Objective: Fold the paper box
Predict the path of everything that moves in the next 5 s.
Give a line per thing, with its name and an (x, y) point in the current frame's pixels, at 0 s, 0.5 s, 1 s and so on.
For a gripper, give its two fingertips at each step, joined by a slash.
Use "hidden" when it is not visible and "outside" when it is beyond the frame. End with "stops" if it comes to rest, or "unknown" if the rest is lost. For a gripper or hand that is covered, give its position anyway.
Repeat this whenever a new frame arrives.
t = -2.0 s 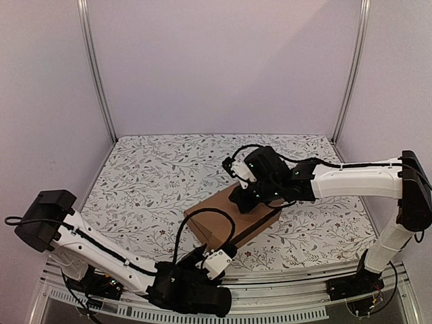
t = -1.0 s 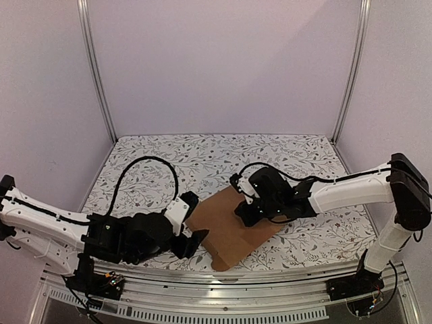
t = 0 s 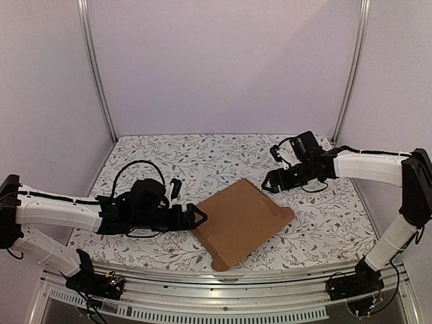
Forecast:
brown cardboard box: (238, 222) (235, 224) (232, 227) (230, 229) (231, 228) (232, 227) (230, 228) (228, 229) stops
robot's left gripper: (185, 220)/(206, 217) (192, 233)/(212, 227) (185, 226)/(202, 218) (181, 216)/(196, 209) (183, 205)/(198, 199) (171, 218)/(186, 213) (175, 219)/(189, 214) (179, 221)/(193, 216) (175, 221)/(191, 214) (181, 232)/(194, 222) (185, 232)/(195, 221)
robot's right gripper: (262, 187)/(279, 183) (256, 197)/(269, 195) (257, 202)/(265, 202) (255, 214)/(264, 214) (259, 215)/(273, 217) (265, 215)/(276, 216) (265, 217)/(272, 218) (266, 215)/(267, 215) stops

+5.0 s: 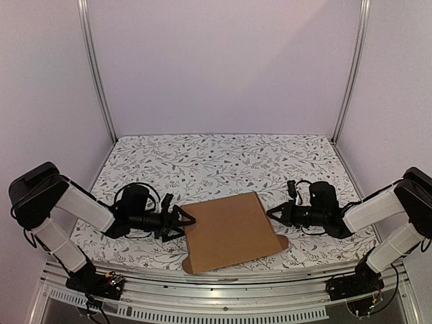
brown cardboard box: (228, 232) (229, 228) (231, 226) (231, 227) (231, 225) (227, 214) (214, 218) (210, 232) stops
robot's left gripper: (185, 233)/(195, 221) (184, 233)/(195, 220) (191, 231)/(200, 217) (196, 230)/(200, 220) (195, 229)/(199, 219) (190, 218)/(192, 206) (176, 220)/(176, 206) (172, 229)/(172, 216) stops
robot's right gripper: (269, 214)/(269, 214) (273, 215)/(273, 215) (274, 216)/(274, 216) (275, 217)/(275, 217) (283, 213)/(293, 215) (280, 206)/(293, 188) (284, 234)/(286, 192) (272, 246)/(266, 218) (262, 247)/(256, 223) (265, 253)/(259, 228) (251, 251)/(246, 227)

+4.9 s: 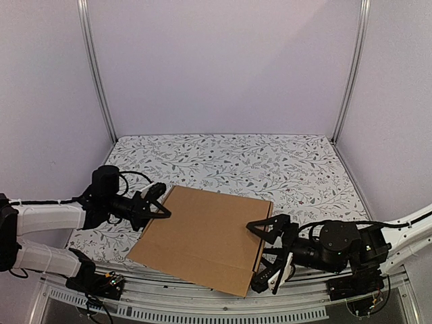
brown cardboard box: (209, 233) (209, 234) (214, 225) (221, 222) (213, 221) (206, 219) stops
robot's left gripper: (171, 228)/(170, 216) (171, 228)/(170, 216) (170, 215)/(171, 199) (140, 189)/(152, 182) (137, 183)/(148, 181) (142, 190)/(154, 189) (147, 199)/(155, 200) (151, 201)/(154, 202) (151, 201)/(152, 201) (154, 200)/(154, 200) (155, 202)/(156, 202)
robot's right gripper: (252, 251)/(247, 226) (250, 248)/(247, 232) (252, 244)/(253, 223) (262, 241)/(269, 218) (252, 248)/(254, 227) (242, 245)/(244, 226) stops

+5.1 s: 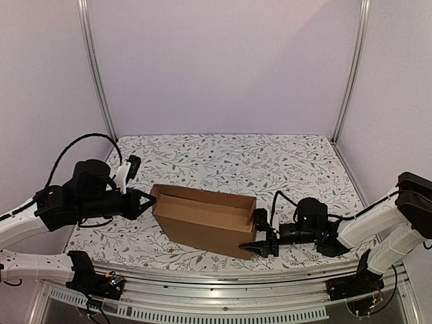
brown cardboard box: (205, 220) (209, 220) (211, 219) (212, 217) (210, 214) (209, 212) stops
robot's right gripper: (240, 245)/(242, 227) (241, 245)/(246, 223) (249, 236)/(259, 207) (276, 202)/(294, 183) (254, 190)/(281, 176) (249, 186)/(273, 180) (249, 189)/(265, 185) (254, 189)/(261, 187) (255, 190)/(257, 190) (253, 190)/(253, 190) (254, 204)/(254, 204)

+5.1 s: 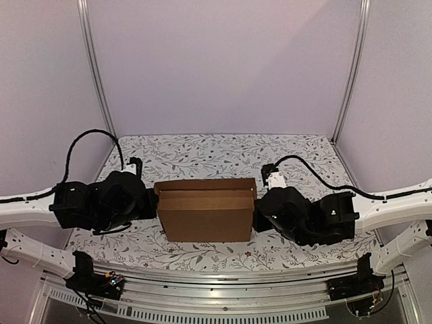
robot's right gripper: (254, 204)/(255, 204) (252, 204)/(258, 204) (254, 188)/(268, 185) (256, 187)/(265, 185) (251, 187)/(258, 185) (254, 186)/(255, 186) (254, 193)/(254, 193) (254, 200)/(255, 200) (238, 166)/(257, 162) (204, 164)/(204, 163) (198, 184)/(198, 184)

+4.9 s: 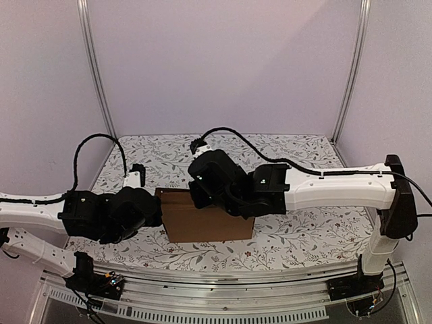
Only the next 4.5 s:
robot's left gripper: (160, 203)/(160, 203) (153, 210)/(166, 209) (148, 220)/(163, 223) (160, 190)/(160, 190) (171, 200)/(171, 200) (168, 200)/(168, 200) (167, 198)/(167, 198) stops
robot's right gripper: (198, 180)/(198, 180) (201, 193)/(201, 192) (201, 196)/(201, 196) (201, 199)/(201, 199) (201, 200)/(202, 200) (203, 198)/(204, 198) (237, 168)/(237, 168) (249, 169)/(249, 169) (245, 188)/(245, 188) (248, 180)/(248, 180)

